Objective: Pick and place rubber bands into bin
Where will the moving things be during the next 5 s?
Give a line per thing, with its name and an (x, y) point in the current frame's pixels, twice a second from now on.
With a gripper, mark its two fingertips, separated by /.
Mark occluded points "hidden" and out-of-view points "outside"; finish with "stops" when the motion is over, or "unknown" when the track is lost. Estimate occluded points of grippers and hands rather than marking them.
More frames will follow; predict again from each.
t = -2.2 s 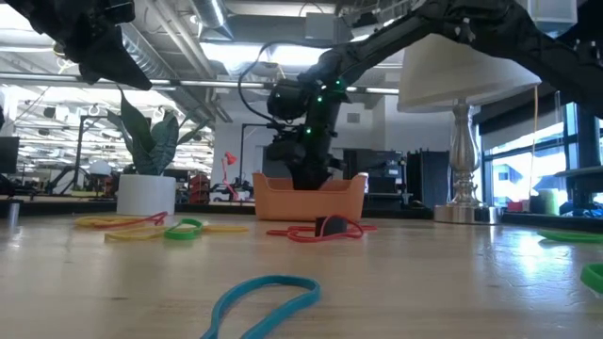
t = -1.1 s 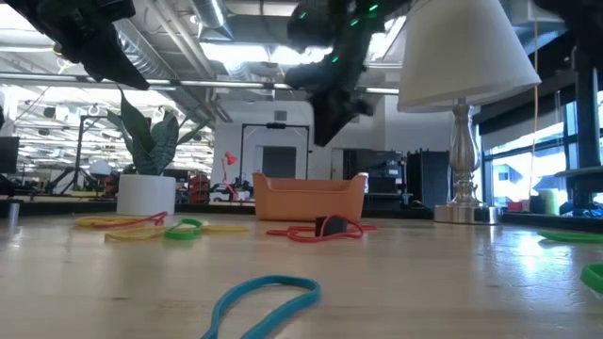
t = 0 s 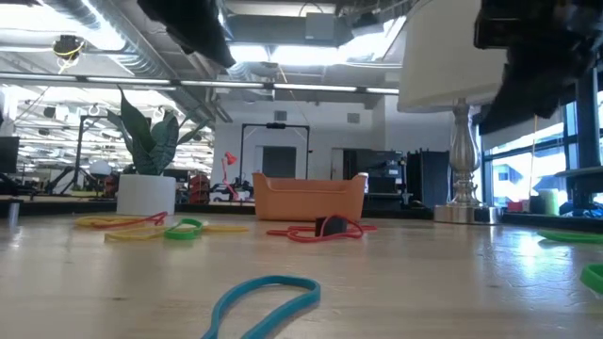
blue rubber band: (261, 310) (261, 310) (224, 311) (186, 312) (148, 164) (233, 99) (290, 148) hidden hidden hidden hidden
robot's left gripper: (231, 63)/(231, 62) (210, 50)/(210, 49) outside outside (133, 83)/(133, 82) (259, 40)/(259, 40) (300, 119)/(300, 119) (308, 201)/(307, 201) (317, 176)/(316, 177) (306, 105)/(306, 105) (229, 112)/(229, 112)
robot's right gripper: (490, 122)/(490, 123) (501, 126)/(500, 127) (500, 128)/(500, 128) (500, 127)/(499, 128) (497, 126)/(495, 127) (459, 118)/(459, 119) (434, 125)/(435, 126) (429, 124)/(430, 125) (430, 126)/(430, 126) (430, 126)/(431, 127) (426, 118)/(426, 118)

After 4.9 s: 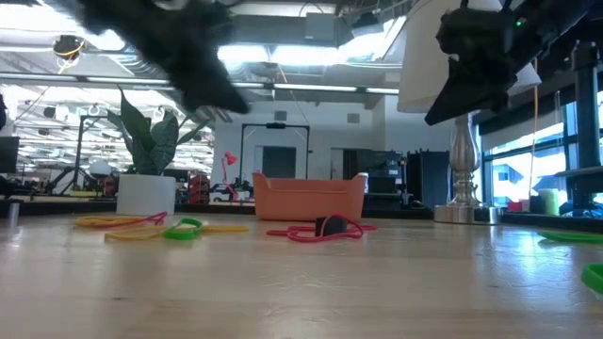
green rubber band: (572, 236) (572, 236) (572, 237) (550, 224) (430, 156) (339, 101) hidden hidden hidden hidden hidden
robot's left gripper: (250, 110)/(250, 110) (180, 103)/(180, 103) (140, 100)/(140, 100) (114, 97)/(114, 97) (117, 90)/(117, 90) (147, 94)/(147, 94) (173, 90)/(173, 90) (177, 93)/(177, 92) (176, 93)/(176, 93) (170, 102)/(170, 102) (166, 103)/(166, 103)
robot's right gripper: (426, 122)/(427, 123) (479, 148)/(479, 149) (562, 221)/(566, 219) (561, 251)/(563, 250) (430, 135)/(430, 135) (322, 87)/(322, 87) (303, 169)/(303, 169) (304, 189)/(307, 189) (301, 179)/(309, 180) (313, 139)/(323, 140) (379, 88)/(383, 93)

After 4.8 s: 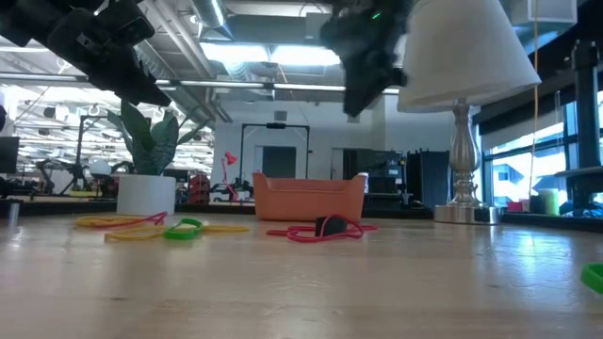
yellow rubber band: hidden hidden hidden hidden hidden hidden hidden (55, 76) (224, 107) (310, 153) (309, 180)
robot's left gripper: (169, 103)/(169, 103) (149, 110)/(149, 110) (106, 79)/(106, 79) outside outside outside outside outside (256, 58)/(257, 58) (313, 127)/(313, 127) (321, 182)/(322, 181)
robot's right gripper: (345, 114)/(351, 117) (498, 115)/(499, 118) (573, 169)/(572, 169) (598, 173)/(596, 173) (592, 161)/(590, 162) (589, 154)/(586, 155) (588, 154)/(586, 155) (575, 143)/(573, 144) (512, 152)/(511, 153) (452, 165)/(452, 165) (437, 168)/(437, 168)

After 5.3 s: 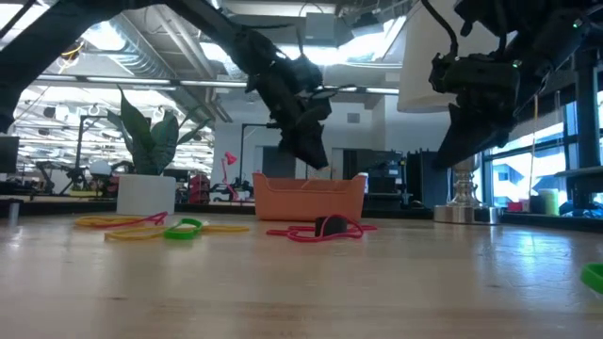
green rubber band: (594, 278) (594, 278) (594, 278) (594, 278) (594, 278) (594, 278) (594, 278) (594, 278) (527, 189) (460, 101) hidden
robot's left gripper: (323, 170)/(328, 167) (293, 175)/(299, 174) (297, 126)/(300, 124) (221, 138)/(221, 138) (114, 139)/(114, 139) (81, 106)/(81, 106) (77, 105)/(77, 105) (89, 108)/(89, 108) (89, 109)/(89, 109) (139, 110)/(139, 110) (177, 130)/(177, 130)
robot's right gripper: (434, 170)/(434, 170) (450, 175)/(450, 176) (493, 169)/(493, 169) (480, 142)/(480, 142) (467, 112)/(467, 112) (559, 171)/(552, 174) outside/(589, 200) outside outside (465, 74)/(465, 75) (330, 99)/(331, 99)

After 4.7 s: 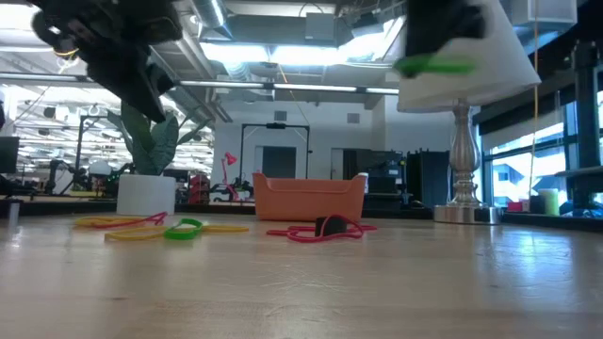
robot's left gripper: (161, 120)/(161, 120) (185, 135)/(185, 135) (205, 129)/(205, 129) (213, 127)/(213, 127) (212, 127)/(212, 127) (212, 127)/(212, 127) (204, 133)/(204, 133) (198, 122)/(198, 122) (266, 136)/(266, 136) (311, 211)/(307, 211) (310, 260)/(310, 261)
robot's right gripper: (408, 77)/(408, 77) (312, 109)/(312, 109) (324, 184)/(324, 184) (331, 189)/(334, 188) (326, 177)/(332, 175) (337, 183)/(341, 182) (339, 145)/(339, 146) (397, 125)/(397, 125) (485, 145)/(485, 145) (524, 149)/(524, 150) (523, 140)/(523, 141)

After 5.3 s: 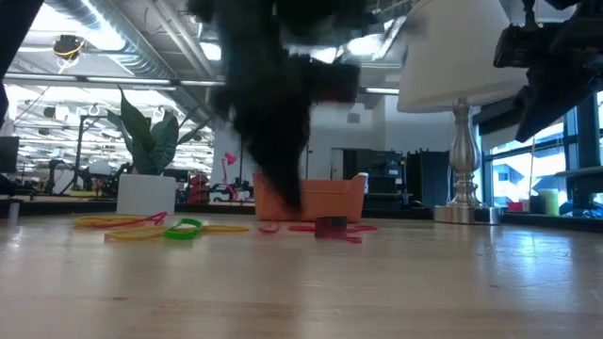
red rubber band: (307, 223) (296, 114) (312, 156) hidden hidden hidden hidden hidden hidden hidden hidden
robot's left gripper: (299, 215)/(299, 215) (308, 97)/(308, 97) (315, 135)/(315, 135) (332, 183)/(332, 183) (332, 187)/(336, 188) (327, 162)/(334, 160) (312, 150)/(312, 150) (288, 143)/(288, 143) (175, 142)/(175, 142) (142, 134)/(142, 134) (133, 134)/(133, 134)
robot's right gripper: (521, 140)/(520, 141) (503, 134)/(503, 135) (486, 128)/(486, 129) (477, 128)/(477, 129) (476, 129)/(476, 130) (476, 129)/(477, 130) (475, 129)/(476, 129) (471, 108)/(471, 108) (510, 106)/(510, 106) outside outside

